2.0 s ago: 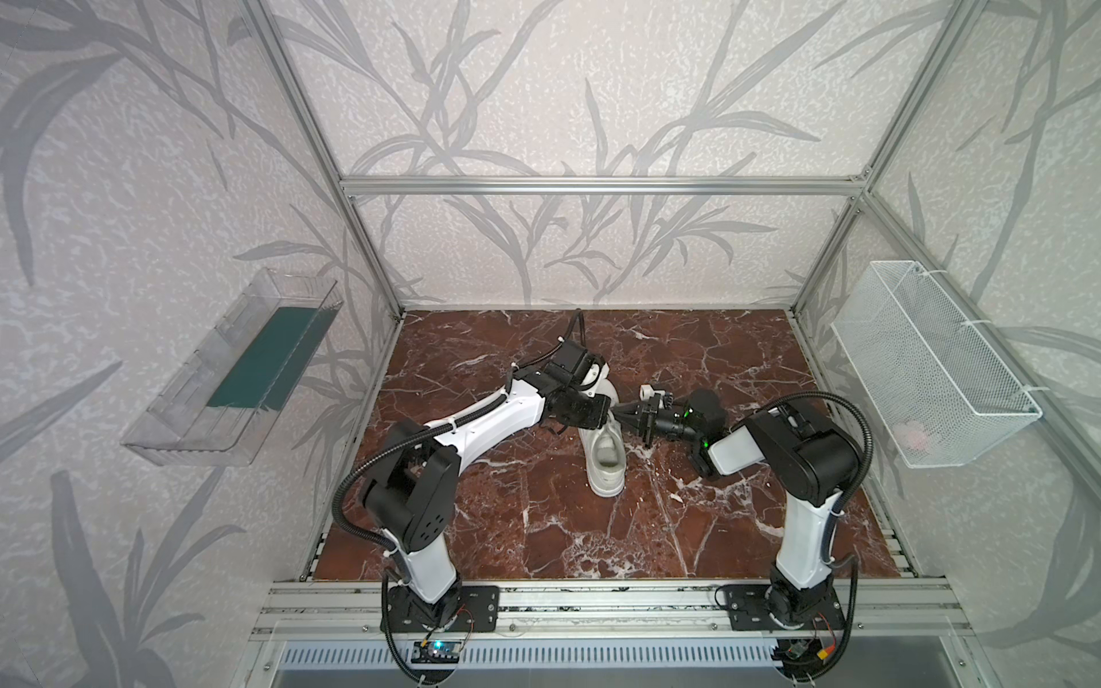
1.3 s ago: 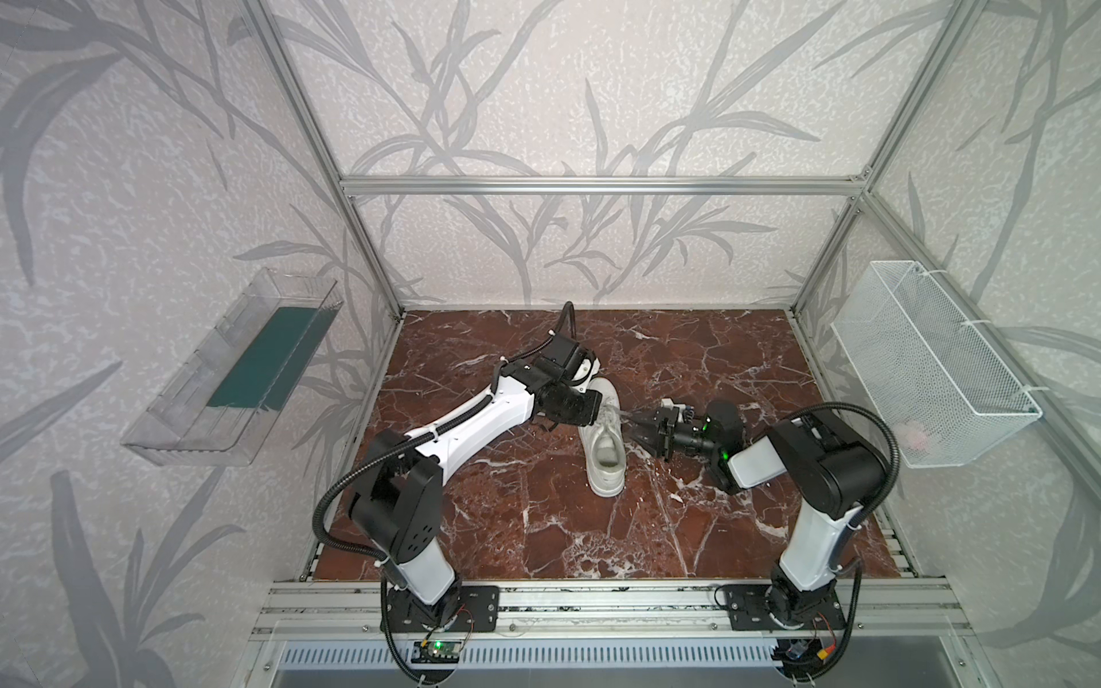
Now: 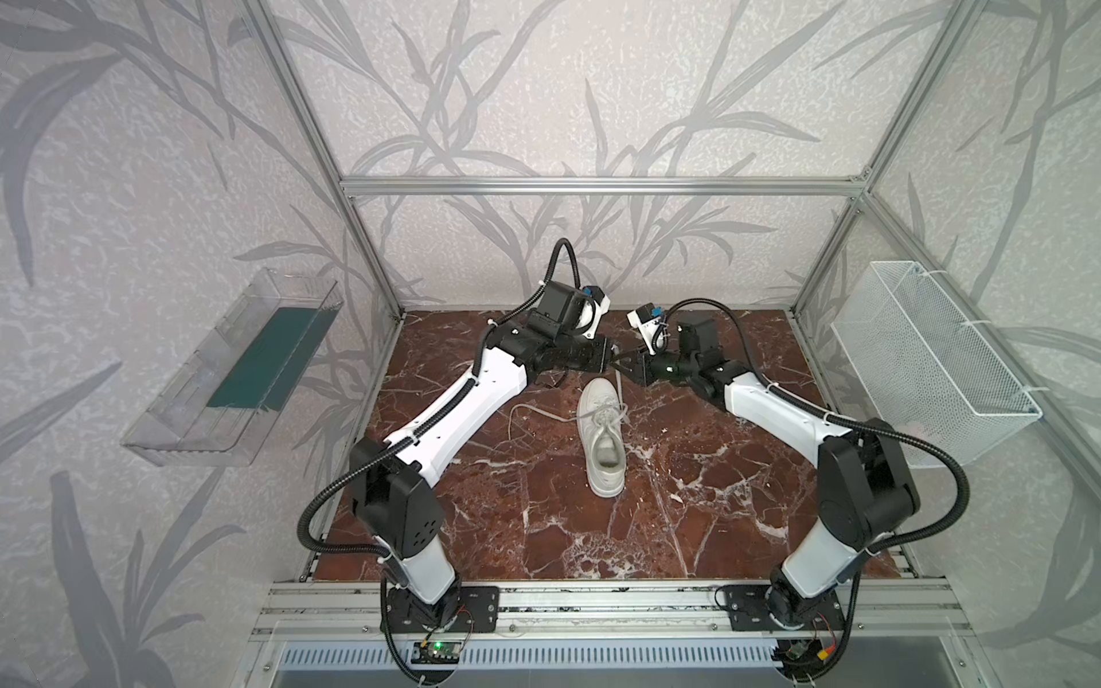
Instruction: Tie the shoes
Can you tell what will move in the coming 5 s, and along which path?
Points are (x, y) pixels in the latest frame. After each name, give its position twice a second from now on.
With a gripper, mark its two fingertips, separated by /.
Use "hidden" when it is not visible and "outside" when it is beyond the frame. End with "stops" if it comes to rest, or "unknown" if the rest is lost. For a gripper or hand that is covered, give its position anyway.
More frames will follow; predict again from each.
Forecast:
robot's left gripper: (614, 355)/(614, 355) (561, 365)/(578, 364) (526, 398)/(543, 401) (521, 398)/(538, 401) (522, 401)/(537, 403) (527, 404)/(534, 404) (529, 404)/(531, 404) (522, 402)/(537, 402) (525, 412)/(539, 412) (533, 414)/(539, 414) (526, 405)/(526, 405)
robot's right gripper: (609, 361)/(614, 358) (615, 364)/(615, 364) (620, 367)/(620, 367) (622, 370)/(622, 370) (622, 370)/(622, 370) (622, 372)/(622, 372) (623, 372)/(623, 372) (623, 373)/(623, 373) (623, 373)/(623, 373) (624, 376)/(624, 376) (632, 378)/(632, 378)

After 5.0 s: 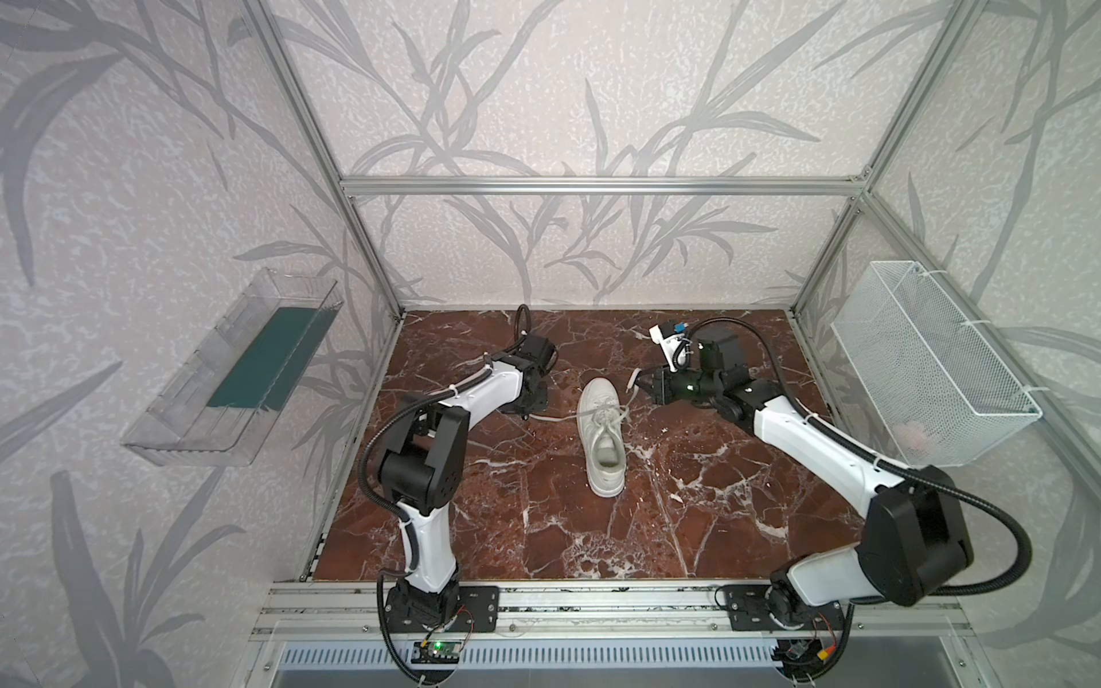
white shoelace: (594, 411) (602, 404) (610, 409) (612, 421) (609, 425) (609, 427) (609, 430) (609, 433) (606, 433) (604, 425) (587, 421)
robot's left gripper: (526, 405)/(526, 405) (493, 365)/(493, 365) (479, 362)/(479, 362) (455, 384)/(455, 384) (443, 399)/(443, 399) (443, 416)/(443, 416) (453, 426)/(453, 426) (452, 444)/(472, 436) (440, 438)/(468, 425) (468, 440)/(496, 431) (474, 451)/(501, 441)
robot's right gripper: (633, 378)/(633, 378) (693, 380)/(693, 380) (752, 407)/(752, 407) (790, 431)/(790, 431) (793, 438)/(793, 438) (793, 450)/(793, 450) (786, 455)/(786, 455) (766, 442)/(767, 442) (758, 422)/(758, 422) (684, 364)/(684, 364) (606, 358)/(606, 358)

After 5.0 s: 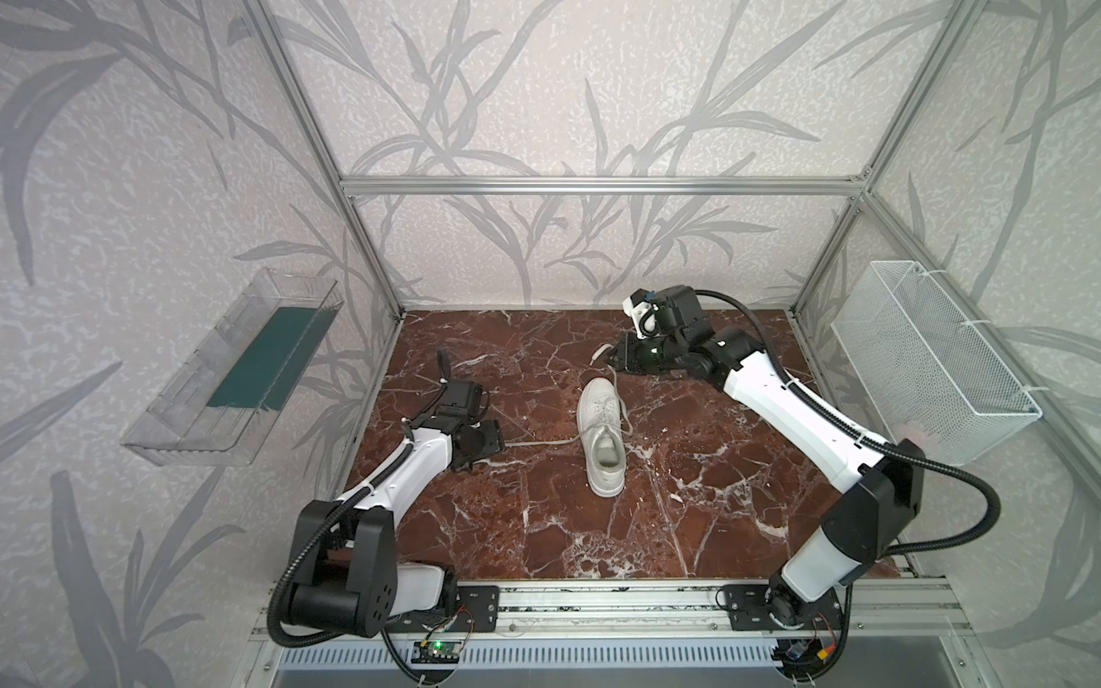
white shoelace: (587, 421) (575, 416) (568, 416) (563, 420) stops
robot's left gripper: (474, 451)/(501, 441) (477, 459)/(504, 448) (476, 465)/(503, 454) (476, 468)/(503, 456) (476, 472)/(502, 460) (476, 471)/(502, 459) (504, 436)/(528, 438) (546, 438)/(558, 461) (563, 430)/(567, 449) stops
robot's right gripper: (606, 358)/(606, 358) (555, 368)/(555, 368) (532, 378)/(532, 378) (517, 387)/(517, 387) (510, 395)/(516, 396) (508, 400)/(532, 406) (560, 360)/(584, 367) (656, 365)/(678, 377) (676, 362)/(698, 374) stops

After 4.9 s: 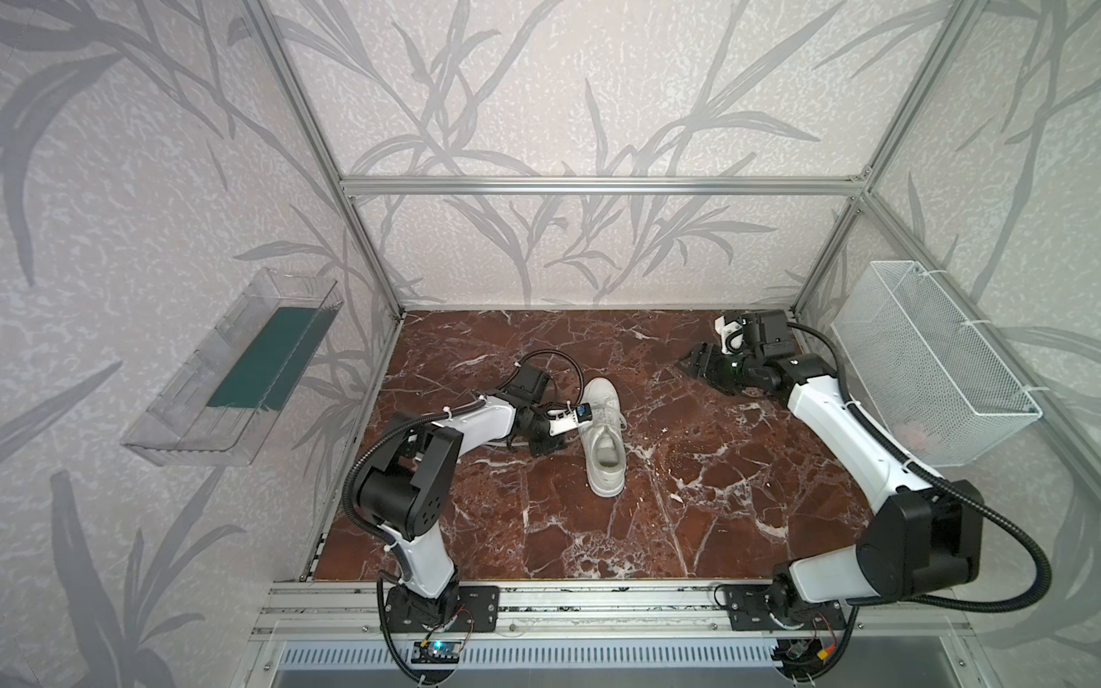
robot's left gripper: (566, 435)/(568, 447) (567, 438)/(569, 447) (567, 441)/(567, 441) (572, 426)/(572, 426) (587, 396)/(587, 396) (607, 392)/(607, 392) (616, 384)/(616, 384) (616, 393)/(616, 393) (610, 398)/(617, 400) (609, 387)/(623, 391) (574, 372)/(587, 379)

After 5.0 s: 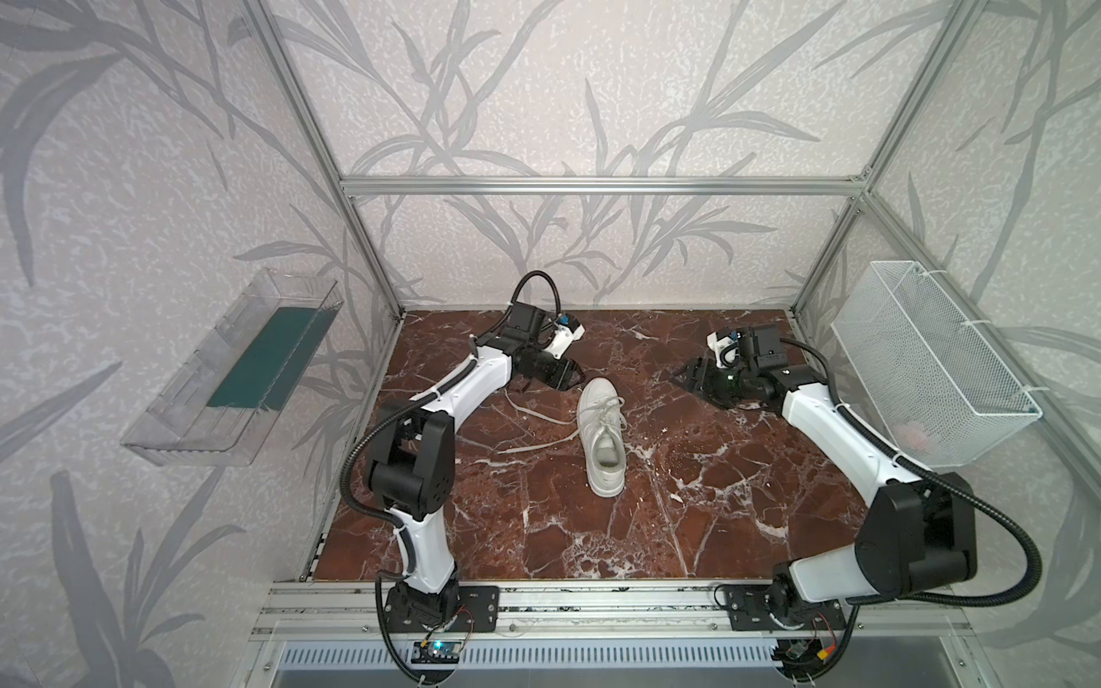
robot's left gripper: (574, 372)/(586, 379) (575, 400)/(577, 414) (579, 401)/(579, 411) (583, 407)/(583, 416) (583, 413)/(583, 413) (585, 407)/(585, 407) (584, 408)/(584, 408) (584, 408)/(584, 408) (590, 409)/(590, 409) (602, 407)/(602, 408) (605, 406)/(605, 406)
robot's right gripper: (671, 378)/(691, 390) (672, 380)/(691, 392) (672, 385)/(692, 397) (673, 386)/(693, 399) (673, 387)/(693, 400) (652, 396)/(662, 404) (612, 396)/(612, 396) (602, 398)/(602, 398) stops

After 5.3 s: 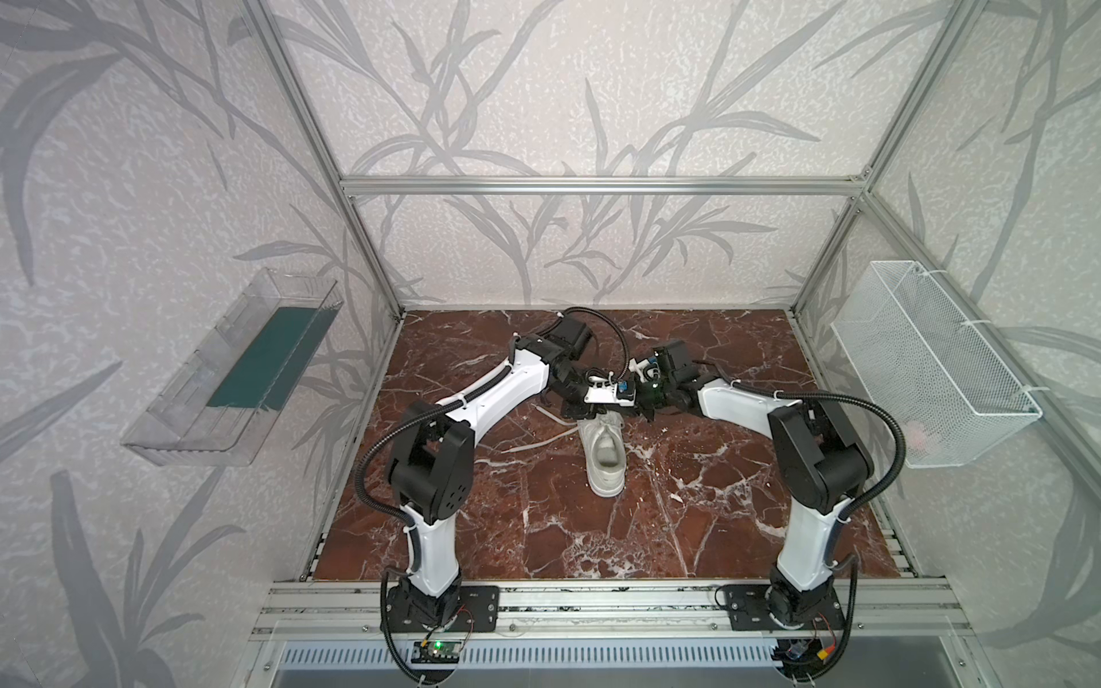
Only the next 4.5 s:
robot's left gripper: (607, 413)/(607, 413) (608, 417)/(608, 417) (607, 419)/(607, 419) (607, 419)/(607, 419) (607, 419)/(607, 419) (607, 419)/(607, 419) (607, 419)/(607, 419) (607, 419)/(607, 419) (605, 413)/(604, 421) (592, 381)/(596, 394)
robot's right gripper: (603, 405)/(603, 405) (608, 400)/(609, 400) (635, 409)/(635, 410) (626, 431)/(626, 431) (620, 423)/(620, 423) (616, 414)/(616, 416) stops

